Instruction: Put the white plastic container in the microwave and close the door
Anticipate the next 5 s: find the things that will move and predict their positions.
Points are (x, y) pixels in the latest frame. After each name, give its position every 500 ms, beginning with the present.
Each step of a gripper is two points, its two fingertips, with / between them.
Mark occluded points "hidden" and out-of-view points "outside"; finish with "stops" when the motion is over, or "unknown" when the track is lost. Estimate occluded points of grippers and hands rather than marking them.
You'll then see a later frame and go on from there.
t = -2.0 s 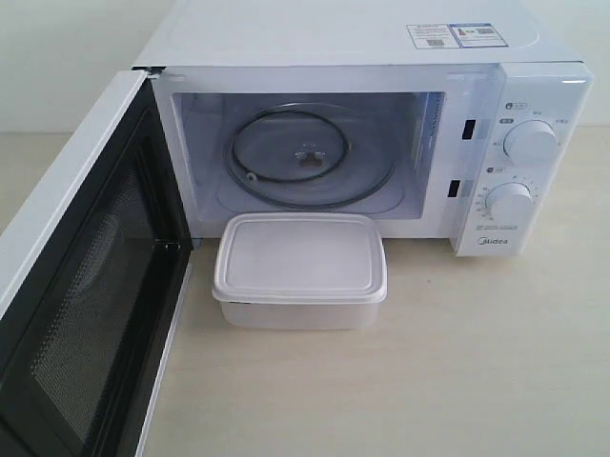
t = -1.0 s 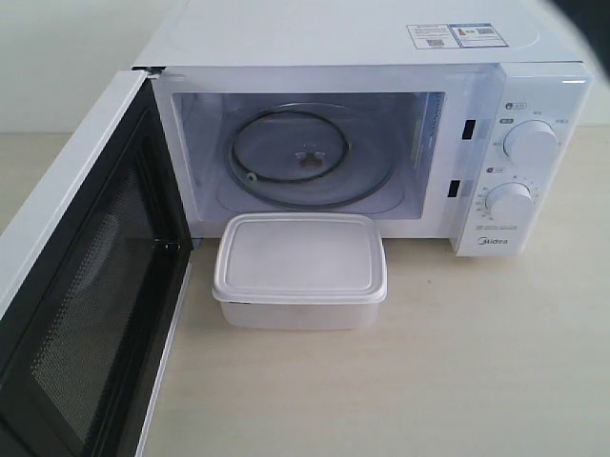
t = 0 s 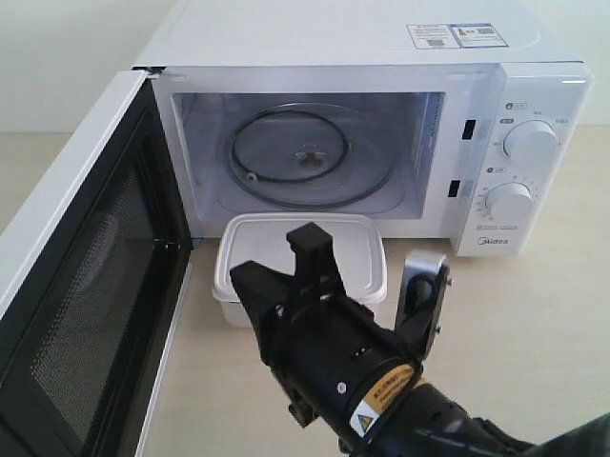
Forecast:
white plastic container: (299, 271) (299, 271) (299, 271) (299, 271) (299, 271) (299, 271) (299, 265) (310, 268) (301, 245) (281, 185) (302, 159)
robot's right gripper: (239, 267)/(240, 267) (290, 278)/(286, 322) (306, 291)/(306, 337) (282, 290)/(283, 334) (291, 284)/(291, 326) (295, 290)/(295, 310) (293, 294)/(293, 301) (296, 328)/(297, 336) (298, 290)/(298, 297) (276, 219)/(276, 227) (301, 170)/(301, 177)

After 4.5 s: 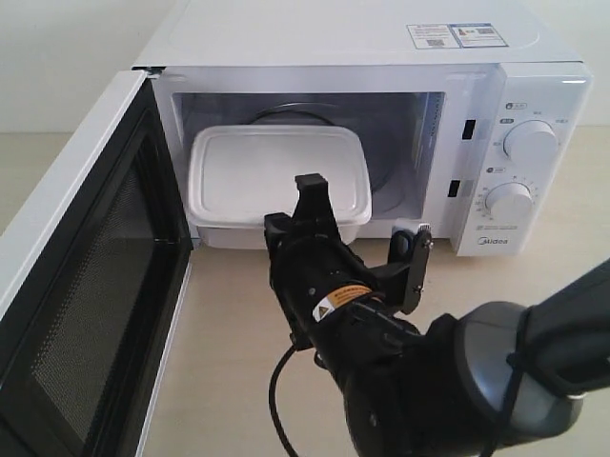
white plastic container: (279, 187) (301, 161) (319, 142) (315, 161) (315, 168) (315, 169) (315, 169) (314, 165) (312, 153) (315, 149) (316, 148)
robot's right gripper: (275, 222)/(275, 230) (301, 173)/(301, 181) (312, 159)/(313, 166) (304, 157)/(306, 167) (290, 130)/(297, 173) (309, 209)/(319, 215) (324, 232)/(325, 232) (323, 194)/(323, 194) (311, 168)/(311, 168) (292, 168)/(292, 168) (301, 217)/(301, 217)

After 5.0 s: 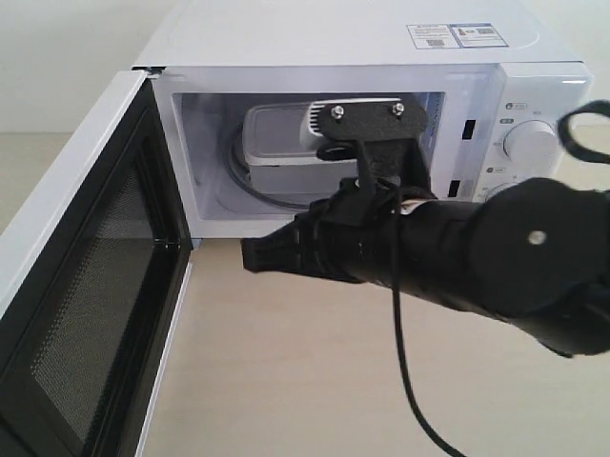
robot's right gripper: (300, 225)/(300, 225) (252, 337)/(252, 337) (295, 334)/(295, 334) outside outside outside outside outside stops

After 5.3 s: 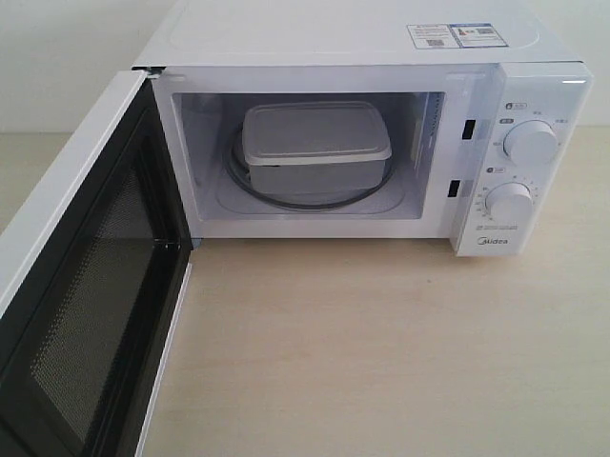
microwave door: (91, 284) (91, 284) (91, 284) (91, 284) (91, 284) (107, 291) (185, 293) (277, 264) (314, 237) (316, 230) (316, 230)
robot's left gripper: outside outside outside outside outside (32, 282)/(35, 284) (135, 272)/(138, 276) (256, 224)/(259, 227) (194, 97)/(197, 102) (192, 96)/(195, 100) (194, 92)/(198, 95)

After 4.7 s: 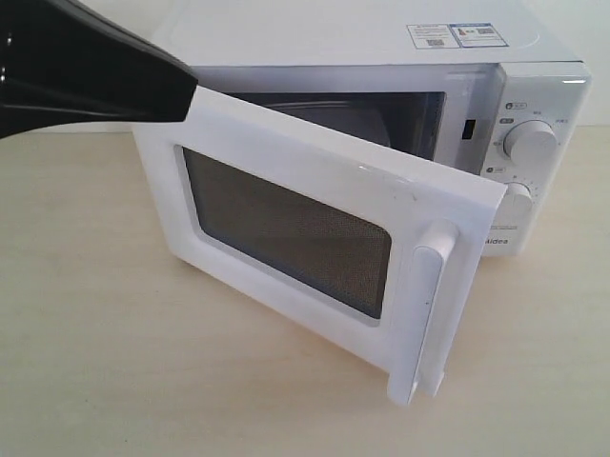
microwave door: (316, 230) (316, 230) (316, 230) (316, 230) (319, 220) (323, 202) (325, 195) (325, 195) (324, 193) (322, 185) (318, 176)
robot's left gripper: (193, 95)/(196, 99) (194, 98)/(197, 101) (196, 94)/(199, 97) (218, 105)/(222, 107) (223, 105)/(227, 108) (223, 118)/(227, 121) (222, 132)/(226, 135) (222, 135)/(225, 139) (222, 139)/(225, 142) stops
robot's right gripper: outside outside (471, 199)/(472, 199) (464, 205)/(464, 205) (480, 229)/(480, 229) (546, 110)/(546, 110) (515, 68)/(515, 68) (376, 148)/(377, 148) (395, 141)/(395, 141) (418, 140)/(418, 140) (430, 128)/(430, 129)

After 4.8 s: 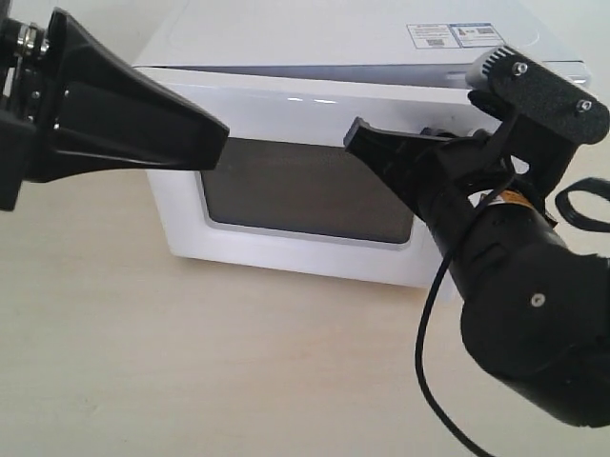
microwave door: (320, 180) (314, 172) (310, 167) stops
robot's left gripper: (222, 143)/(226, 146) (224, 144)/(227, 147) (223, 145)/(226, 148) (223, 145)/(226, 148) (218, 167)/(221, 170) (12, 39)/(8, 40) outside outside outside outside outside
robot's right gripper: (425, 140)/(425, 140) (426, 108)/(426, 108) (421, 105)/(421, 106) (425, 90)/(426, 90) (382, 84)/(383, 84) (397, 58)/(397, 57) stops

